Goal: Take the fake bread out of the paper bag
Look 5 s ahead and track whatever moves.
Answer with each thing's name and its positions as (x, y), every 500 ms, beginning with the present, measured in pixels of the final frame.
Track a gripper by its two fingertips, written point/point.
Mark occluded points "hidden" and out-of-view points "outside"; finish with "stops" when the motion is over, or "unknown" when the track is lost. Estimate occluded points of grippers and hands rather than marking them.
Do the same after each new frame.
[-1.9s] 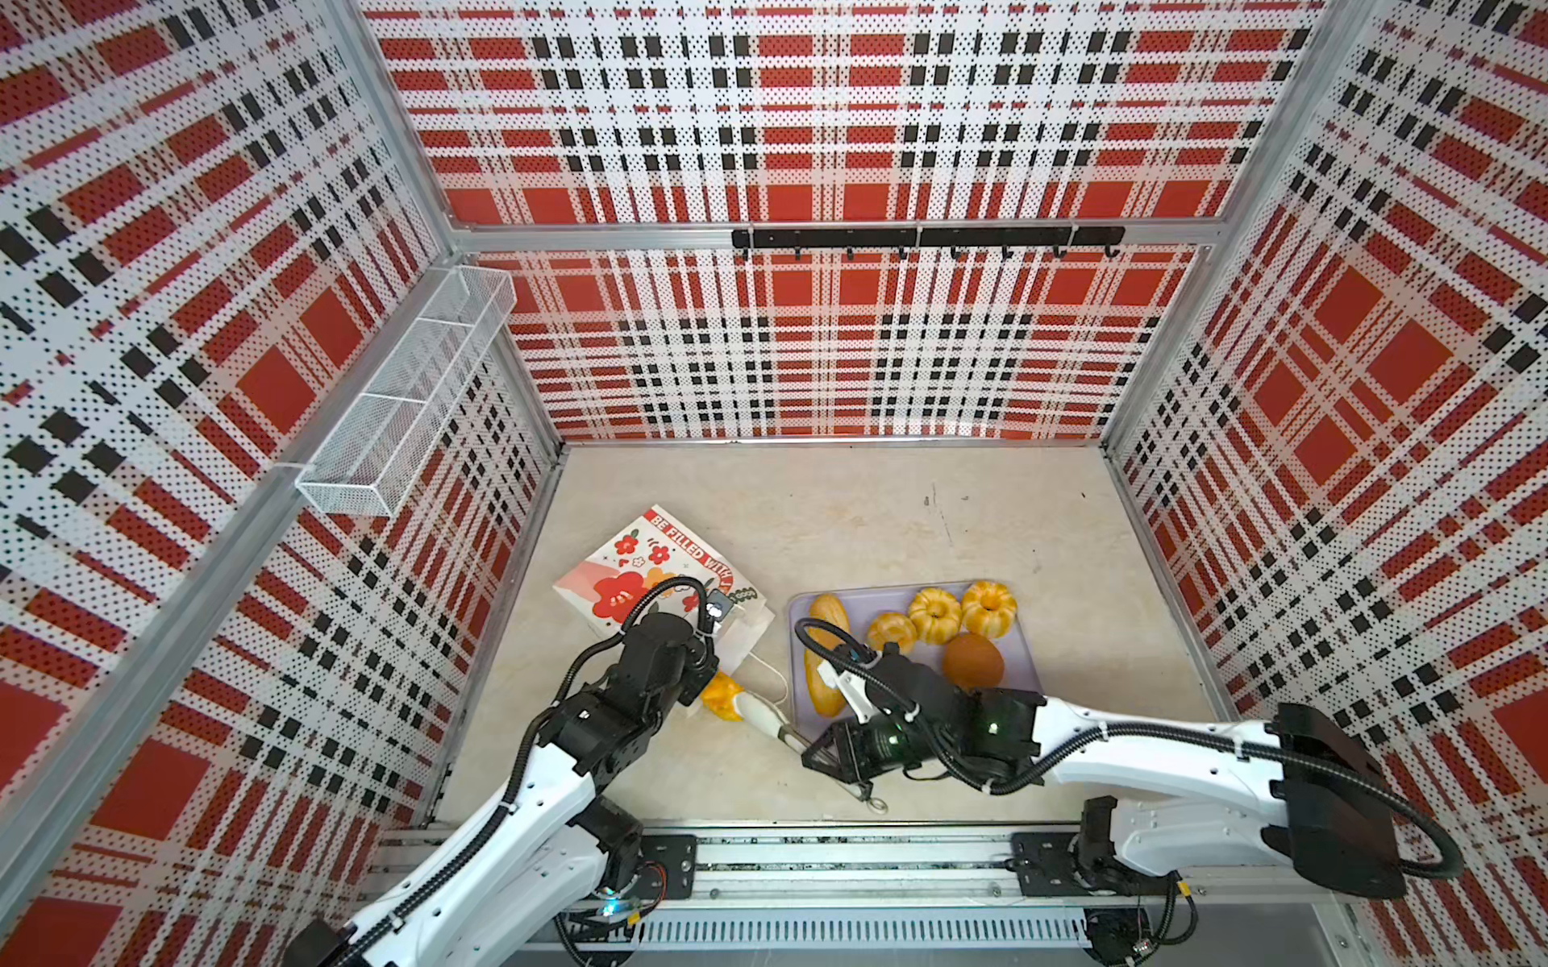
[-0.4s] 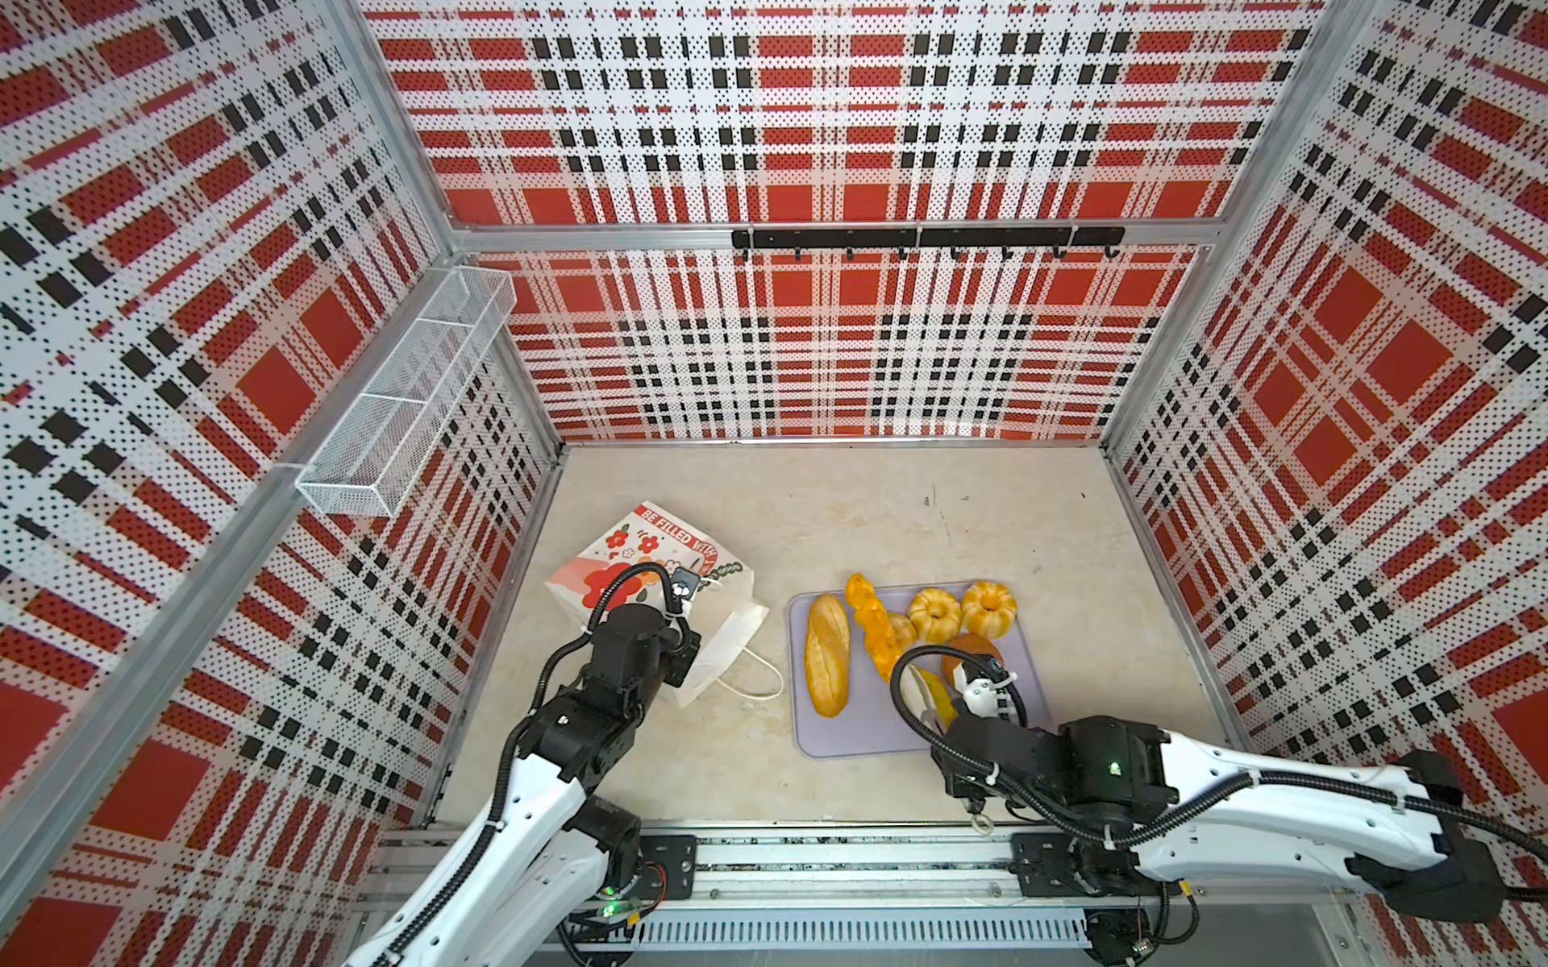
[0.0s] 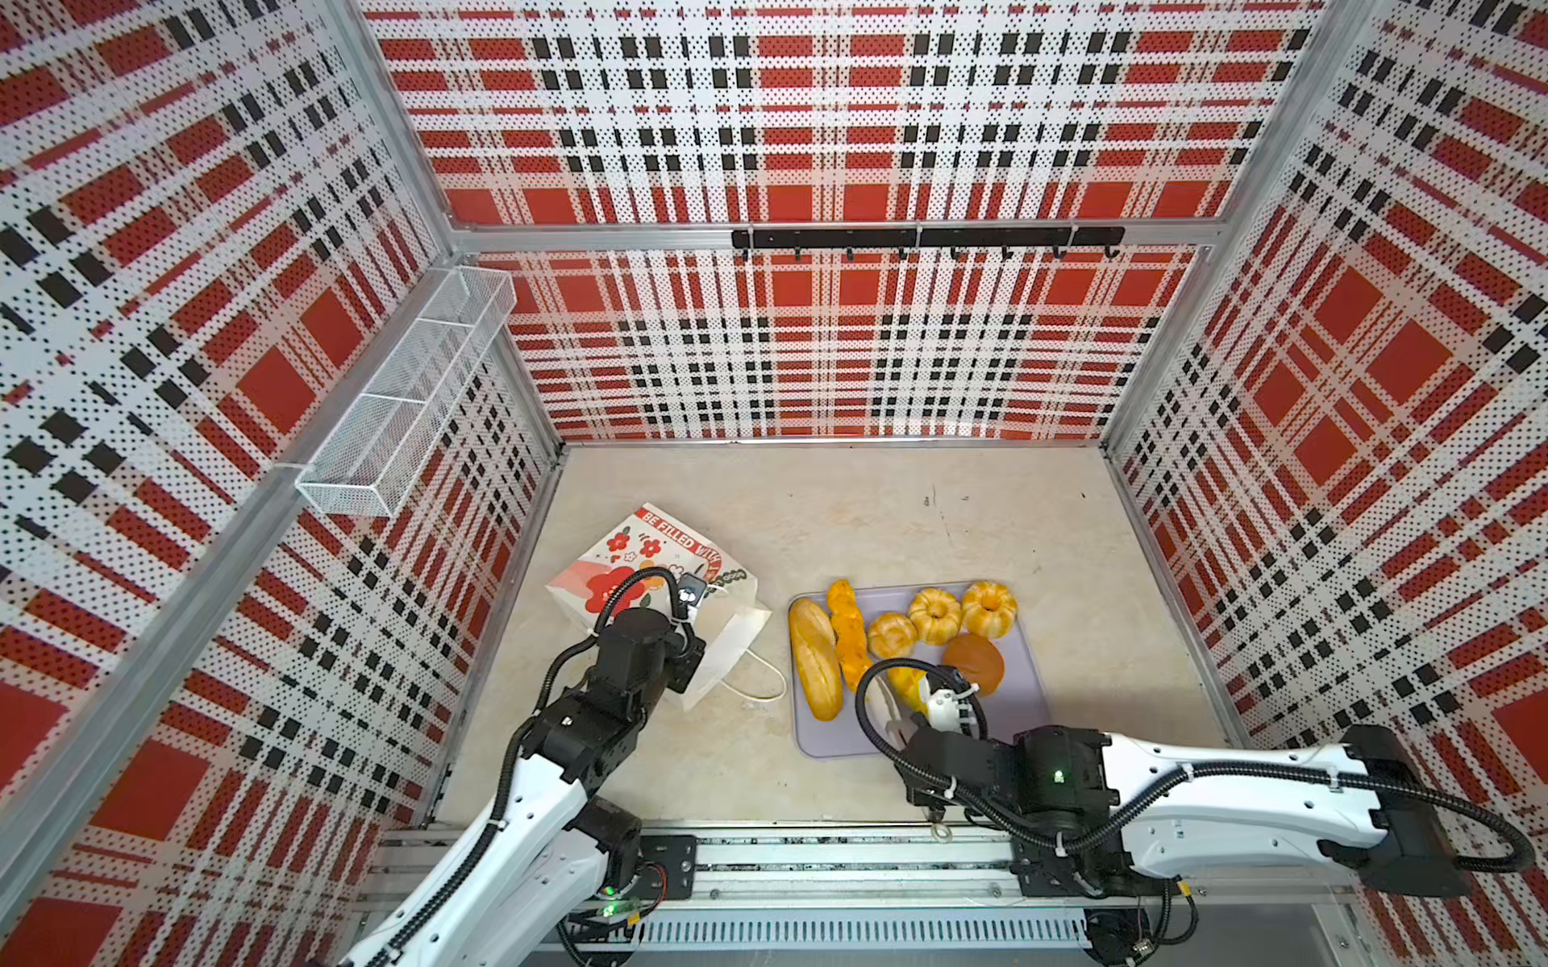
long orange twisted bread: (849, 633) (849, 658) (856, 662) stops
robot's right gripper: (898, 761)/(911, 761) (900, 782)/(913, 783) (918, 785)/(936, 785) (939, 771)/(965, 770) (896, 739)/(908, 738) (805, 720)/(815, 718) (808, 700)/(819, 699) (823, 693)/(834, 692) (799, 702)/(808, 700) (735, 690)/(745, 692) (713, 654)/(728, 666)

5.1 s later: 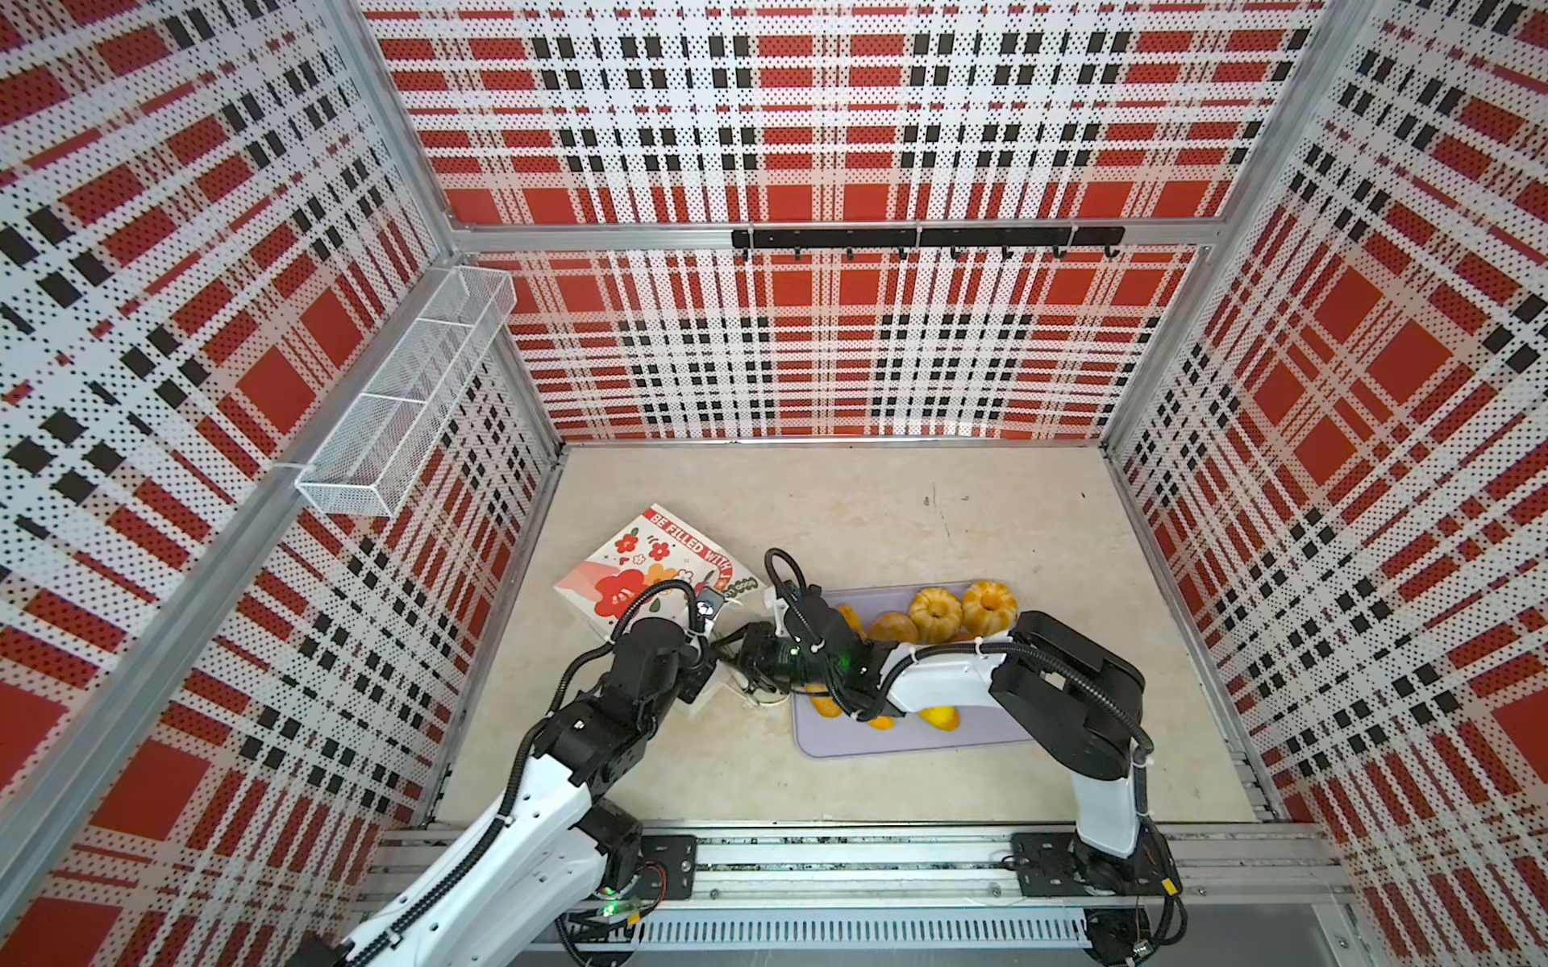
robot's right gripper: (709, 650)/(724, 662) (696, 647)/(710, 662) (691, 641)/(696, 646) (757, 682)/(764, 684) (712, 681)/(723, 685) (680, 650)/(695, 661) (663, 633)/(678, 648) (681, 637)/(681, 638) (719, 674)/(719, 674) (700, 677)/(712, 679) (678, 648)/(695, 647)

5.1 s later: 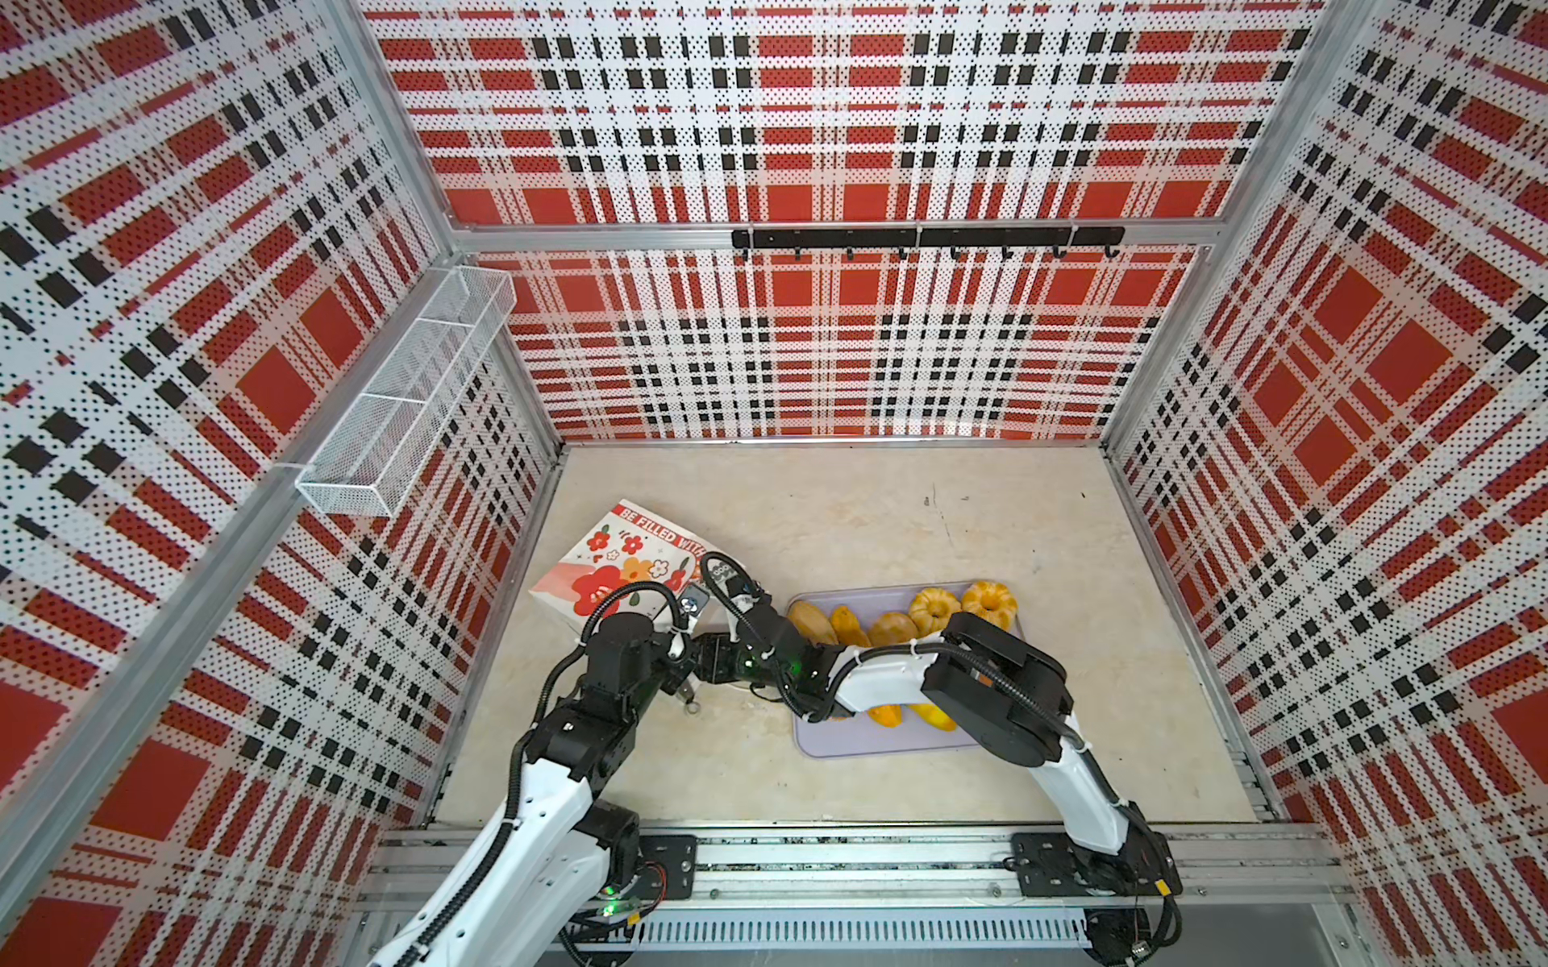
robot's left gripper: (679, 619)/(679, 619) (684, 623)/(684, 623) (684, 623)/(684, 623) (683, 622)/(683, 622) (678, 619)/(678, 619) (653, 577)/(653, 577) (662, 585)/(662, 585) (669, 590)/(669, 590) stops
robot's right gripper: (676, 651)/(695, 650) (649, 664)/(669, 661) (670, 668)/(695, 662) (690, 675)/(709, 669) (717, 667)/(724, 665) (777, 713)/(783, 711) (877, 517)/(883, 519) (867, 520)/(880, 530) (871, 517)/(913, 524) (843, 526)/(889, 523) (844, 535)/(880, 533)

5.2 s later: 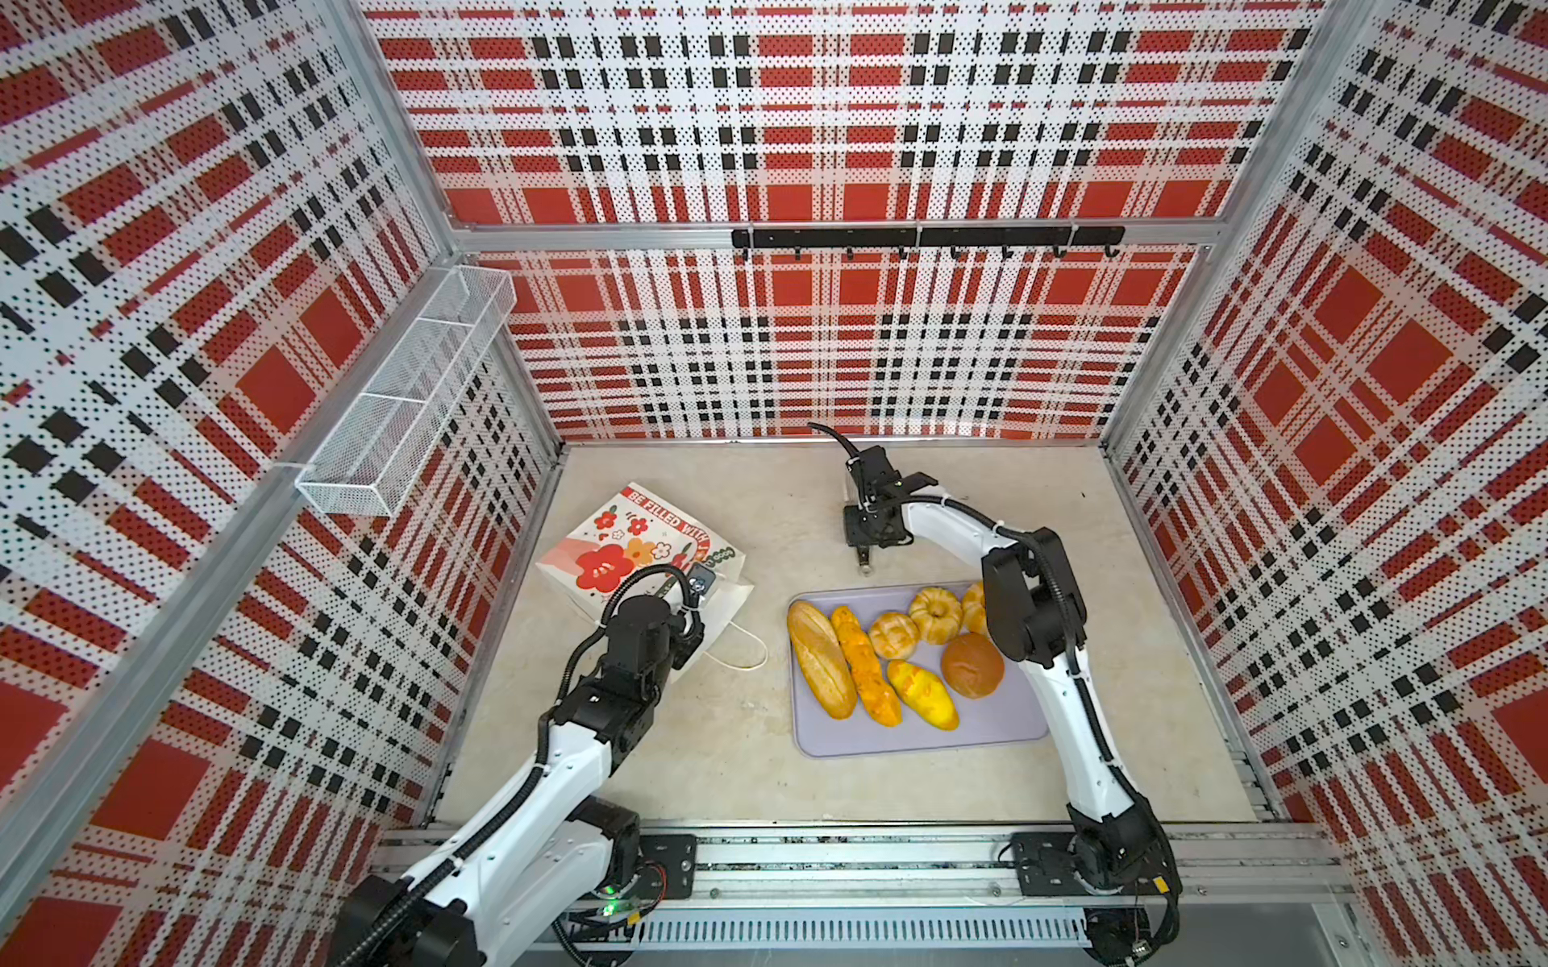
robot's right gripper: (850, 535)/(870, 533) (857, 543)/(871, 542) (855, 553)/(867, 554) (844, 644)/(852, 645) (782, 670)/(790, 672) (722, 625)/(729, 629) (687, 629)/(693, 633) (660, 648)/(664, 653) (642, 612)/(645, 619) (624, 620)/(628, 627) (641, 584)/(643, 591)

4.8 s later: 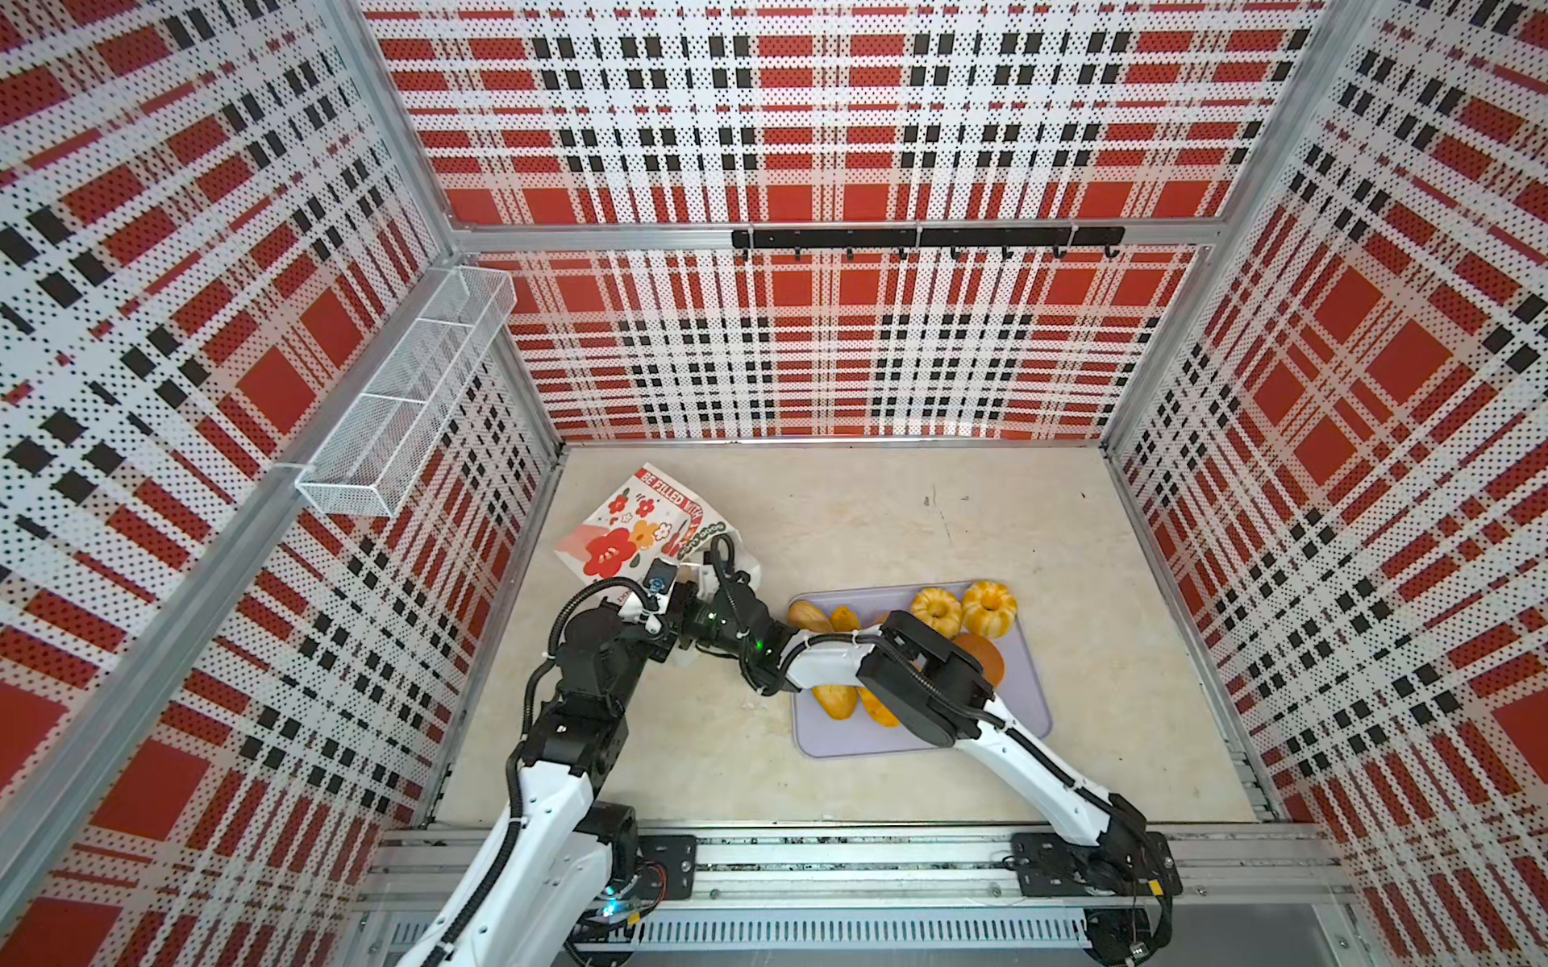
robot's right gripper: (632, 590)/(634, 597) (658, 603)/(661, 611) (664, 599)/(667, 608) (675, 601)/(678, 612) (681, 607)/(686, 622) (683, 606)/(688, 621) (687, 613)/(692, 626) (691, 612)/(696, 626) (678, 581)/(682, 590) (713, 617)/(717, 623) (681, 612)/(685, 618)

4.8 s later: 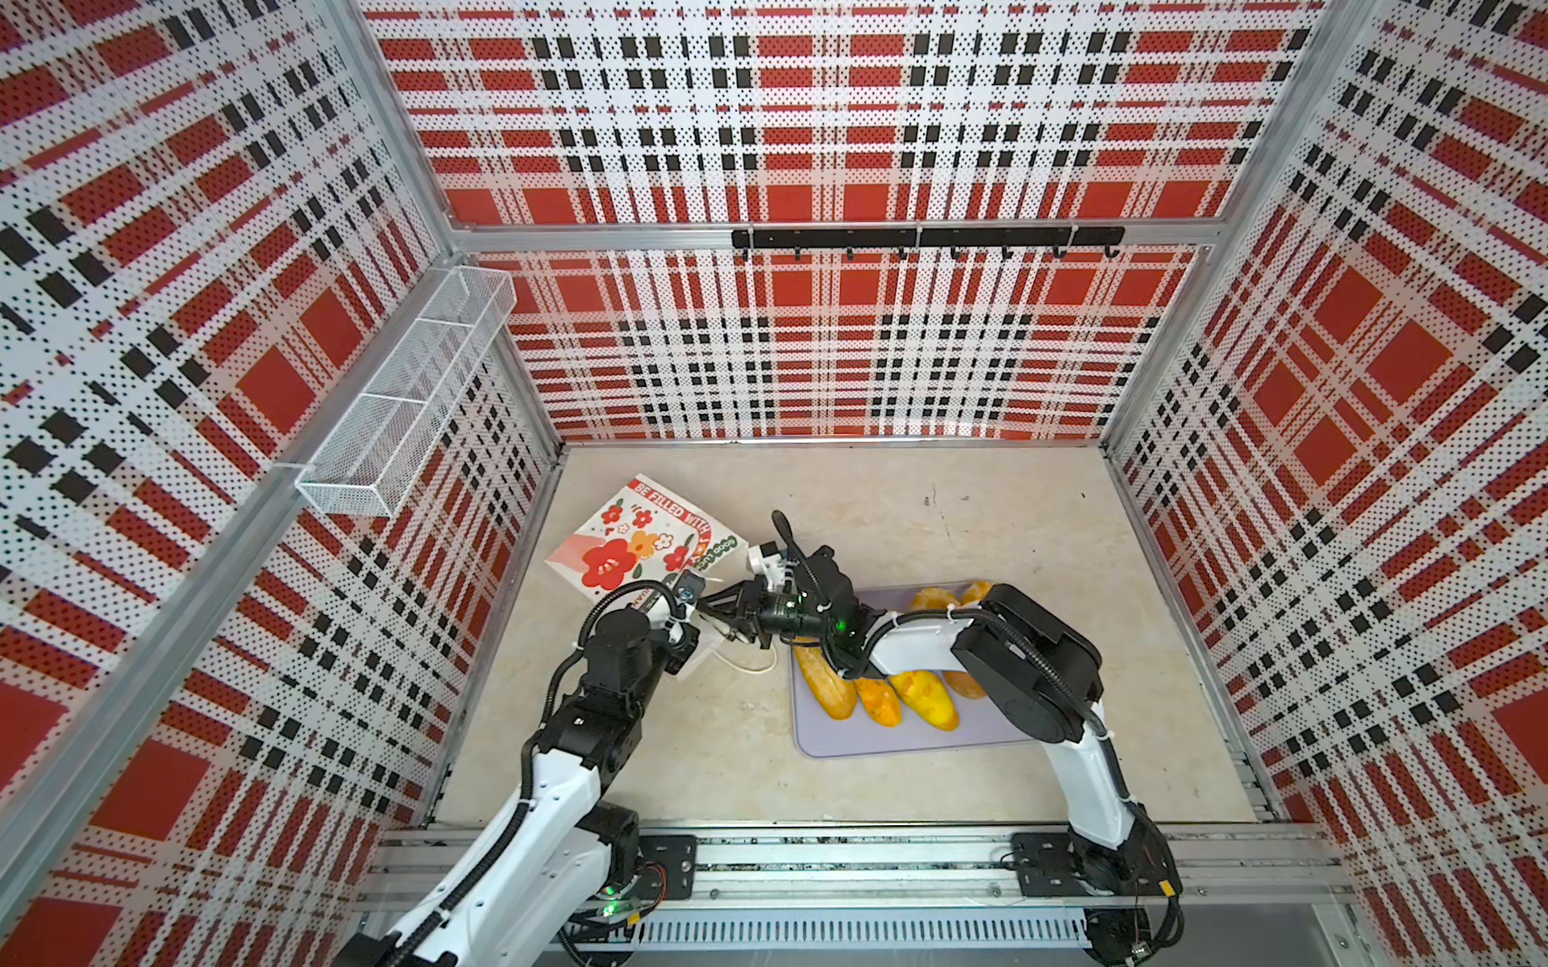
floral paper bag: (648, 558) (646, 558) (641, 549) (681, 549) (663, 553) stops
robot's right gripper: (695, 607)/(698, 613) (671, 628)/(675, 634) (674, 675)/(680, 678) (680, 656)/(687, 656) (692, 659)/(699, 662) (670, 632)/(674, 639) (665, 647)/(668, 654) (665, 650)/(671, 654) (674, 621)/(680, 625) (673, 622)/(679, 626) (656, 644)/(663, 645)

